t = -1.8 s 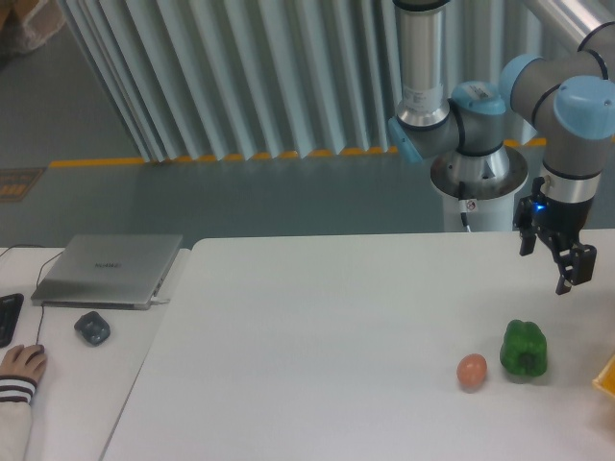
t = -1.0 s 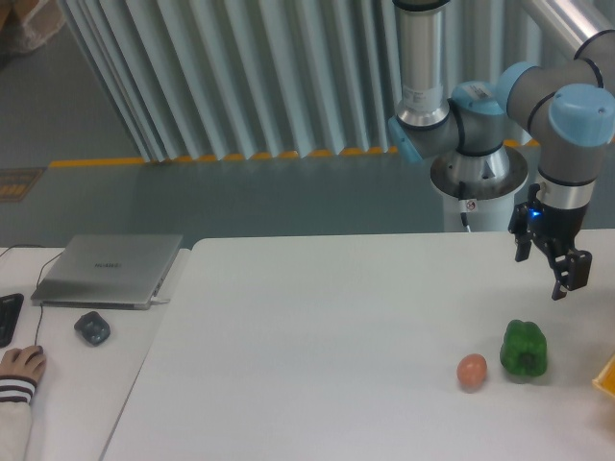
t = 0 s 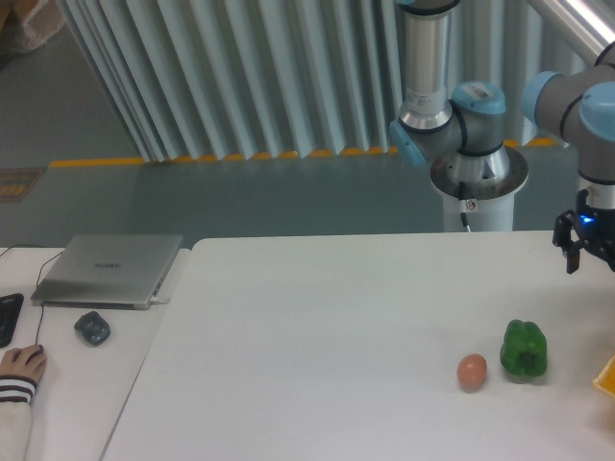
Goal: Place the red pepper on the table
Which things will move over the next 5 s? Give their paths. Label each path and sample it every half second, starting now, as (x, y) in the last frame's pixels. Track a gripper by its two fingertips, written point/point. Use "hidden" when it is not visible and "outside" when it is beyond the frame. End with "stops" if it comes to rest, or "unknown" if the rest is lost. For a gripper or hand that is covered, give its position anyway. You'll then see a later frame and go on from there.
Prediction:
gripper: outside/(577, 269) outside/(582, 294) outside outside outside outside outside outside outside outside outside

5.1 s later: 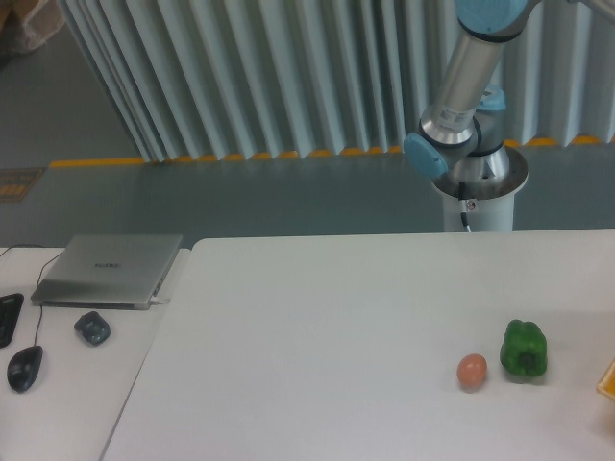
red pepper: hidden hidden hidden hidden hidden hidden hidden (552, 297) (511, 303) (463, 312) (447, 321)
gripper: outside outside outside outside outside outside outside (605, 304)/(577, 295) (521, 320)/(498, 309) (469, 327)/(451, 315) (450, 333)/(435, 322)

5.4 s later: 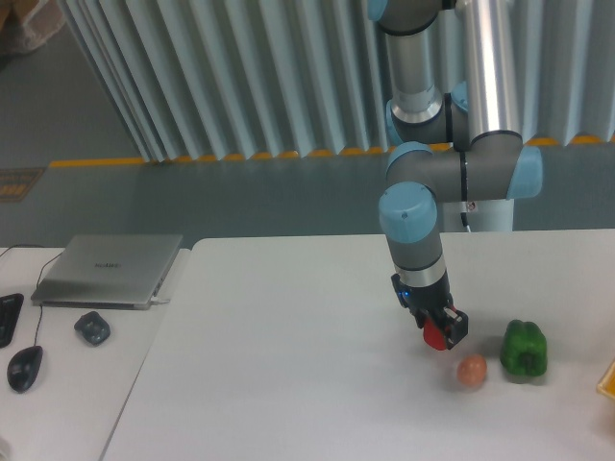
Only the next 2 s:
gripper: (449, 345)/(433, 334) (446, 347)/(427, 334) (448, 351)/(420, 330) (450, 353)/(413, 328) (481, 345)/(438, 323)

